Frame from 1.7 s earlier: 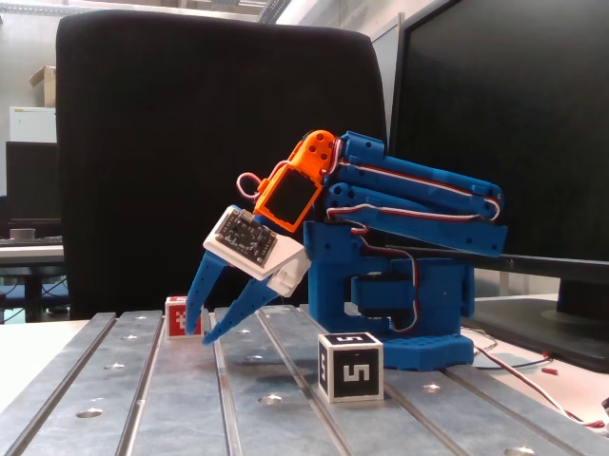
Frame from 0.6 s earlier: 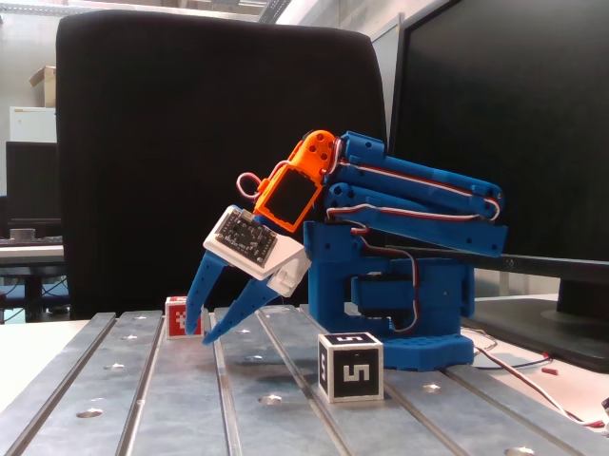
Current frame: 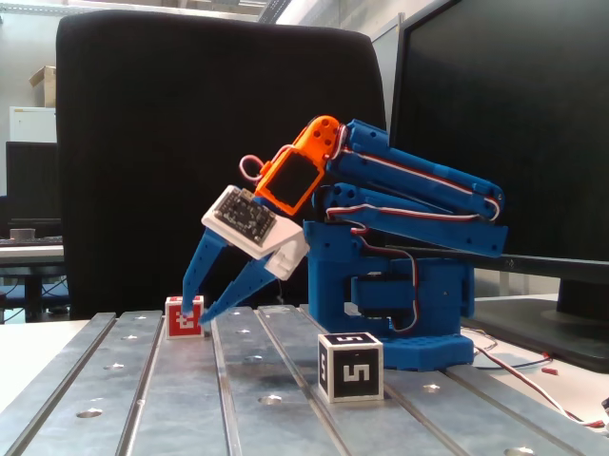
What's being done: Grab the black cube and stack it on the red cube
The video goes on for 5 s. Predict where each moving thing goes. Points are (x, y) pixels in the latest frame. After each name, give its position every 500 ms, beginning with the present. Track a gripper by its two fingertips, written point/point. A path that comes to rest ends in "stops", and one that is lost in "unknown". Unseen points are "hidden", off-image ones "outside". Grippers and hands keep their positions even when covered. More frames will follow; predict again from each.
gripper: (182, 309)/(184, 308) (175, 283)/(175, 283) (170, 273)/(170, 273) (187, 280)/(187, 280) (230, 286)/(230, 286) (263, 281)/(265, 281) (284, 292)/(286, 291) (302, 308)/(306, 305) (306, 312)/(321, 301) (321, 329)/(333, 314) (318, 339)/(331, 324)

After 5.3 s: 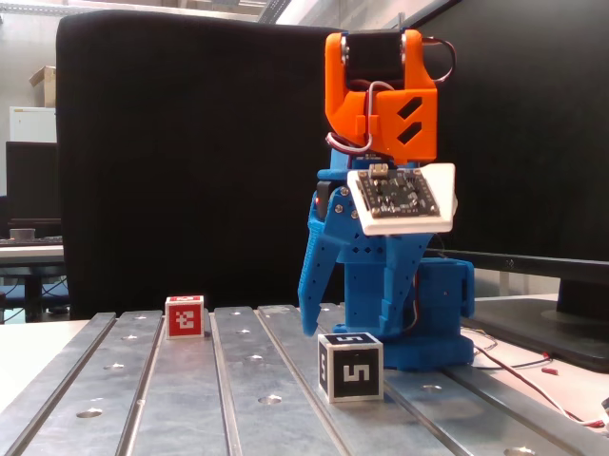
black cube: (351, 368) (351, 368) (351, 368) (351, 368) (352, 368) (354, 367) (364, 366) (361, 358) (348, 318) (335, 277) (266, 251)
gripper: (319, 346)/(332, 330) (318, 358)/(331, 341) (320, 373)/(333, 354) (322, 387)/(335, 366) (323, 393)/(335, 371) (322, 392)/(335, 371) (323, 392)/(333, 375) (323, 391)/(333, 375) (315, 366)/(327, 352) (295, 303)/(310, 296) (247, 272)/(268, 269)

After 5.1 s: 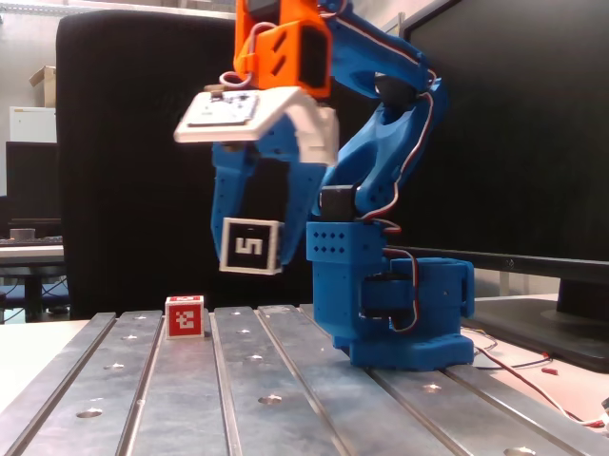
black cube: (252, 246) (202, 240) (206, 241) (209, 259) (198, 258) (187, 264) (174, 271) (179, 276) (181, 278) stops
gripper: (240, 270)/(264, 268) (197, 261)/(231, 264) (197, 258)/(232, 262) (191, 272)/(227, 271) (194, 280)/(229, 276) (172, 278)/(207, 275) (159, 286)/(194, 285) (165, 291)/(199, 290) (157, 291)/(192, 291) (163, 293)/(197, 292) (167, 296)/(202, 294)

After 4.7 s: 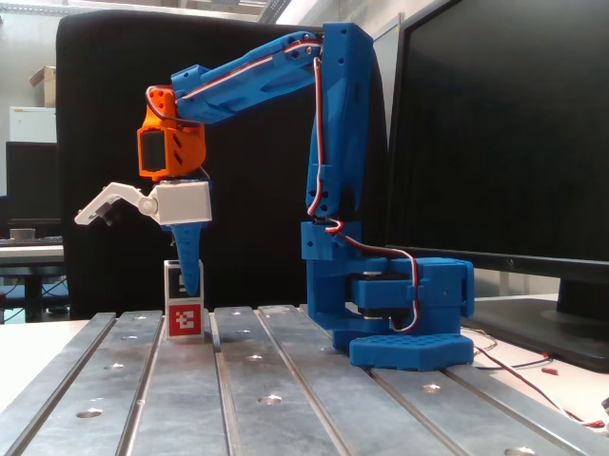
gripper: (167, 296)/(202, 294) (168, 296)/(203, 294) (169, 294)/(226, 291) (177, 265)/(235, 259) (141, 220)/(201, 224) (58, 209)/(107, 220) (3, 197)/(3, 197) (47, 214)/(47, 214) (116, 230)/(116, 230) (141, 237)/(141, 237) (153, 236)/(153, 236)

